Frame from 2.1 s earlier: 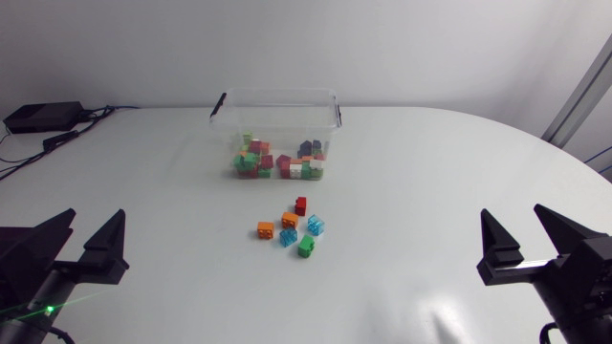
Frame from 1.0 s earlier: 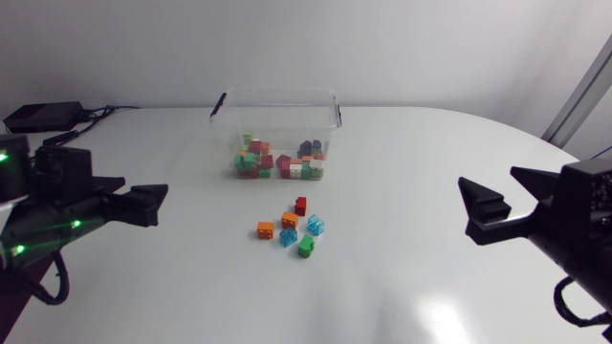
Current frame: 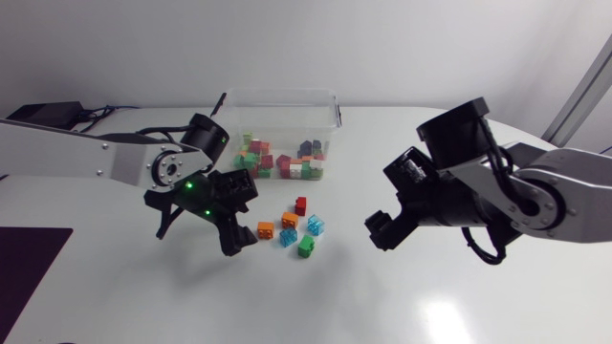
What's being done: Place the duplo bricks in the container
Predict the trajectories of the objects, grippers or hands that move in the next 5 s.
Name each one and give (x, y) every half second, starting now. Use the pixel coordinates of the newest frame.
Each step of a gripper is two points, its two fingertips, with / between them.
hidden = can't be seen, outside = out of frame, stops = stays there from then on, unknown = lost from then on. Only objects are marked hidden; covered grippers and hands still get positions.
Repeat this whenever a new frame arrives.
orange duplo brick: (265, 230) (264, 229) (262, 229) (255, 223) (248, 187) (247, 123) (247, 112) (246, 153) stops
translucent blue duplo brick: (316, 226) (316, 226) (316, 226) (316, 226) hidden hidden hidden (301, 126) (298, 85) (298, 124) (297, 153)
robot's left gripper: (247, 215)/(255, 248) (267, 223)/(266, 246) (259, 230)/(258, 239) (251, 227)/(251, 234) (243, 194)/(242, 201) (247, 120)/(249, 127) (237, 84)/(246, 91) (219, 70)/(252, 91) (219, 115)/(250, 135) (238, 158)/(262, 184) (263, 194)/(272, 229)
robot's right gripper: (366, 230)/(398, 202) (354, 235)/(382, 208) (328, 233)/(352, 209) (315, 231)/(338, 209) (311, 235)/(321, 224) (318, 220)/(324, 214) (314, 191)/(320, 186) (303, 131)/(311, 126) (290, 98)/(297, 93) (287, 104)/(317, 87) (314, 131)/(347, 107)

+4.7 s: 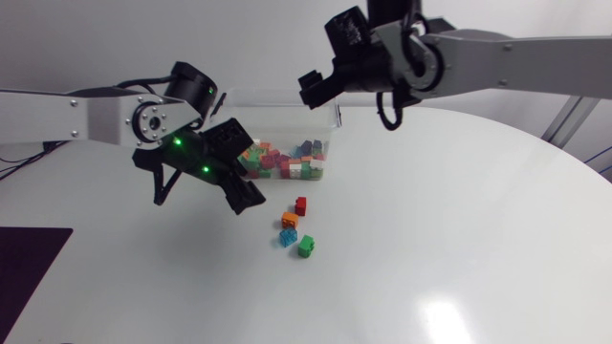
orange duplo brick: (290, 221) (290, 221) (290, 221) (292, 224) (293, 226) (293, 226) (294, 226) (279, 214) (259, 200) (244, 164) (231, 115)
translucent blue duplo brick: (288, 237) (288, 237) (288, 237) (290, 240) (291, 242) (294, 244) (303, 245) stops
robot's left gripper: (246, 178)/(265, 208) (270, 207)/(274, 241) (283, 204)/(282, 236) (290, 214)/(288, 229) (287, 233)/(285, 243) (285, 226)/(284, 246) (290, 215)/(299, 243) (287, 228)/(292, 237) (264, 205)/(268, 213) (235, 167)/(241, 175) (228, 116)/(235, 121)
robot's right gripper: (300, 93)/(335, 74) (318, 164)/(348, 136) (323, 204)/(350, 175) (316, 222)/(340, 192) (312, 235)/(332, 206) (310, 232)/(330, 203) (314, 235)/(334, 205) (317, 238)/(337, 207) (310, 261)/(322, 221) (323, 258)/(312, 216) (315, 268)/(298, 236)

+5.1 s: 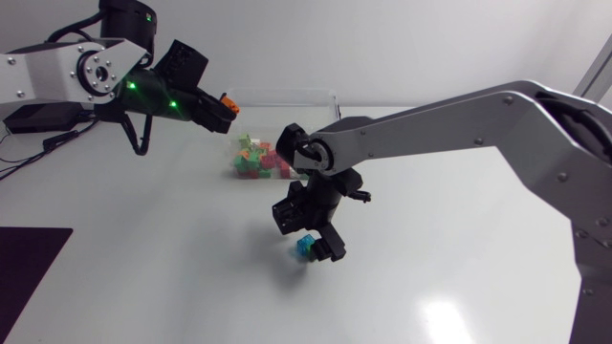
orange duplo brick: (229, 105) (235, 99) (241, 92) (248, 101) (256, 121) (264, 140) (265, 147) (261, 146) (258, 145) hidden hidden
translucent blue duplo brick: (305, 246) (305, 243) (306, 241) (305, 207) (303, 153) (302, 98) (305, 95) (312, 126) (318, 151) stops
green duplo brick: (315, 251) (314, 249) (314, 247) (311, 214) (306, 161) (301, 107) (301, 103) (303, 133) (305, 156) stops
robot's left gripper: (229, 116)/(236, 121) (240, 103)/(247, 107) (243, 100)/(250, 104) (242, 97)/(253, 101) (223, 79)/(253, 92) (229, 112)/(255, 135) (256, 171)/(270, 204) (279, 188)/(286, 223) (299, 188)/(300, 219) (304, 204)/(301, 228) (302, 220)/(301, 230)
robot's right gripper: (315, 266)/(298, 235) (323, 264)/(309, 243) (319, 269)/(307, 251) (326, 229)/(317, 208) (318, 140)/(318, 119) (297, 108)/(305, 92) (288, 98)/(308, 81) (314, 87)/(340, 66) (339, 137)/(362, 110) (369, 151)/(396, 121) (414, 144)/(457, 118)

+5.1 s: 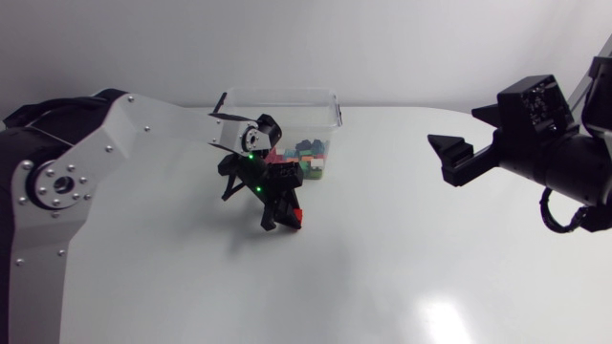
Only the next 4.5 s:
red duplo brick: (296, 217) (286, 181) (269, 118) (257, 94) (270, 158) stops
robot's left gripper: (301, 221)/(299, 231) (291, 185)/(291, 197) (273, 120)/(280, 130) (256, 83)/(266, 90) (261, 68)/(271, 74) (251, 73)/(280, 90) (175, 49)/(218, 71) (111, 101)/(164, 124) (87, 153)/(144, 175) (78, 187)/(133, 199)
robot's right gripper: (421, 145)/(467, 120) (462, 153)/(520, 133) (481, 193)/(542, 179) (486, 207)/(549, 196) (489, 217)/(551, 208) (491, 216)/(554, 207) (493, 215)/(557, 207) (489, 217)/(552, 209) (486, 219)/(548, 211) (480, 218)/(538, 213)

